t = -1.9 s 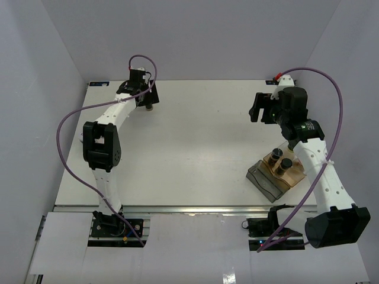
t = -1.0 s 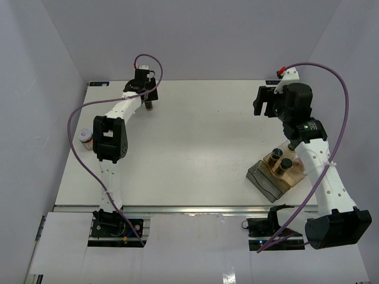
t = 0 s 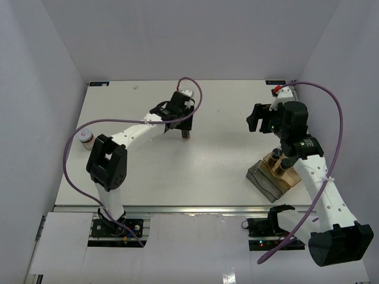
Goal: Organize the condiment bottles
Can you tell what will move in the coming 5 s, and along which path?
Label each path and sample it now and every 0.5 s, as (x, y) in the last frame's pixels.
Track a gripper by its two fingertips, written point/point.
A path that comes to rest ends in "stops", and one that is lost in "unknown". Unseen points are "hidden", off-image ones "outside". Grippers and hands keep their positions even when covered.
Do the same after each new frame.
black-capped spice bottle: (186, 132) (205, 162) hidden (213, 175) (213, 175) (213, 175) (213, 175) (213, 175) (216, 164) (248, 124) (293, 144)
robot's left gripper: (181, 124)/(189, 126) (208, 164)/(217, 169) (210, 169)/(219, 173) (204, 169)/(223, 176) (164, 126)/(184, 123) (145, 142)/(163, 138) (145, 142)/(163, 138) (146, 144)/(164, 140) (146, 146)/(164, 141) (147, 145)/(164, 141) (148, 140)/(166, 136)
robot's right gripper: (248, 118)/(265, 116) (251, 122)/(269, 121) (254, 122)/(273, 121) (253, 121)/(272, 120) (229, 137)/(244, 132) (206, 166)/(219, 157) (208, 174)/(221, 165) (207, 175)/(217, 167) (212, 172)/(220, 167) (240, 119)/(251, 120) (290, 136)/(299, 143)

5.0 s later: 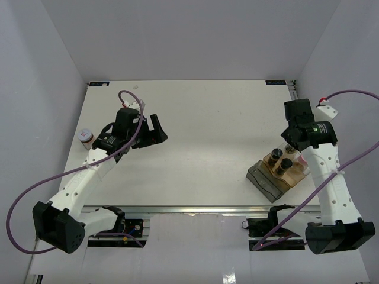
black-capped spice bottle: (293, 144) (300, 164) (295, 172) stops
robot's left gripper: (149, 140)/(166, 136) (150, 141)/(167, 137) (150, 140)/(168, 136) (150, 140)/(167, 136) (150, 141)/(168, 137) (148, 135)/(167, 130) (107, 107)/(123, 95) (78, 129)/(92, 114) (80, 140)/(93, 127) (85, 145)/(95, 133) (87, 143)/(97, 134)
robot's right gripper: (292, 138)/(301, 145) (300, 158)/(308, 166) (294, 166)/(301, 174) (291, 168)/(298, 176) (291, 167)/(299, 177) (292, 160)/(304, 173) (280, 130)/(296, 138) (244, 130)/(261, 130) (238, 129)/(257, 127) (239, 128)/(259, 126) (241, 128)/(261, 126)

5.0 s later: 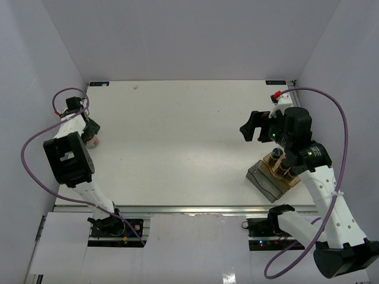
white-lidded sauce jar: (89, 138) (144, 151) (178, 160) (183, 166) (185, 169) (185, 169) (185, 169) (188, 170) (222, 158) (260, 157) (268, 165)
robot's left gripper: (85, 143)/(95, 134) (135, 139)/(148, 135) (177, 167)/(191, 169) (176, 167)/(195, 170) (131, 131)/(149, 124) (117, 150)/(132, 140) (119, 151)/(134, 141) stops
robot's right gripper: (241, 128)/(261, 126) (240, 131)/(260, 128) (243, 133)/(263, 131) (243, 134)/(263, 132) (207, 153)/(224, 144) (178, 168)/(193, 156) (177, 172)/(192, 160) (180, 173)/(191, 164) (208, 158)/(223, 154) (255, 149)/(271, 154) (263, 161)/(278, 168)

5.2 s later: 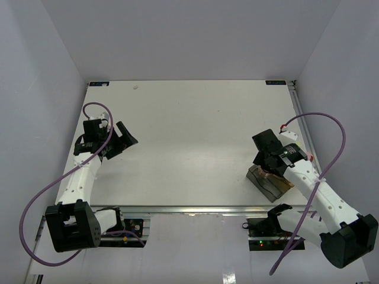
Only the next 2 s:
robot's left gripper: (122, 150)/(136, 141) (122, 150)/(136, 141) (121, 150)/(136, 141) (121, 150)/(136, 141) (124, 142)/(138, 134)
robot's right gripper: (262, 162)/(276, 170) (261, 166)/(275, 174) (260, 169)/(274, 177) (258, 165)/(274, 175) (259, 146)/(278, 156)

